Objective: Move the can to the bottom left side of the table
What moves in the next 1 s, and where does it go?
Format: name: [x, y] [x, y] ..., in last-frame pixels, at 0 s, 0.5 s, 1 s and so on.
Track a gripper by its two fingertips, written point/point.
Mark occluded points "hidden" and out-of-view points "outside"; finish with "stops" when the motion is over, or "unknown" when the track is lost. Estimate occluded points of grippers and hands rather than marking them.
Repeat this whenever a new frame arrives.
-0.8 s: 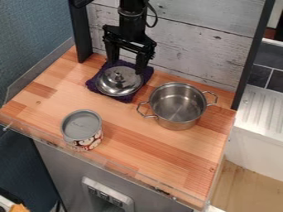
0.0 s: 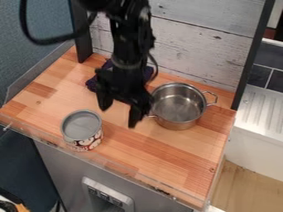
tin can with grey lid: [82, 131] [77, 128] [53, 116]
black robot gripper: [104, 109]/[132, 127] [100, 137]/[127, 152] [77, 124]/[103, 135]

